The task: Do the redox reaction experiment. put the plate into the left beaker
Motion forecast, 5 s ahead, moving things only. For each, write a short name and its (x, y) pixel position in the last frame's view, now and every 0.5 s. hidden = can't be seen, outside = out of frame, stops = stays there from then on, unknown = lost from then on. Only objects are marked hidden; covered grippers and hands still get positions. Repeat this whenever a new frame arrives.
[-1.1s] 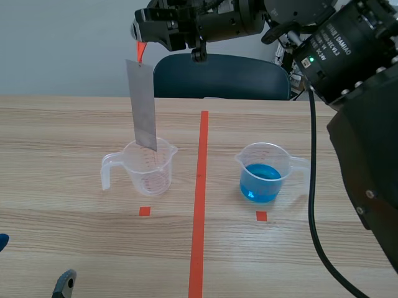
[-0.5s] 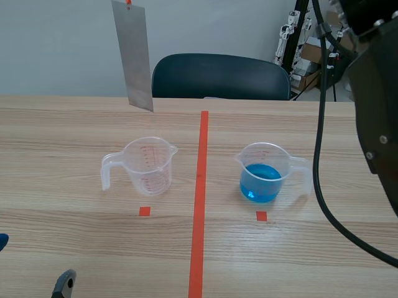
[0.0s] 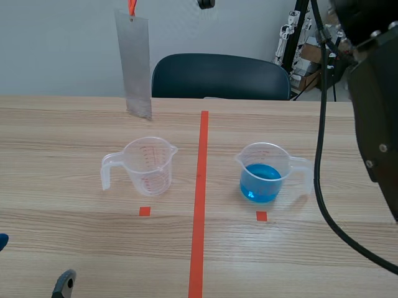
metal plate with orange tab: (135, 66) (135, 80) (135, 94) (137, 106) (141, 115) (146, 125) (147, 129) (144, 134) (147, 144) (150, 148) (159, 142)
robot's right gripper: outside outside (141, 13) (138, 23) (140, 43) (143, 59) (141, 69) (139, 77) (143, 88) (143, 85) (142, 81)

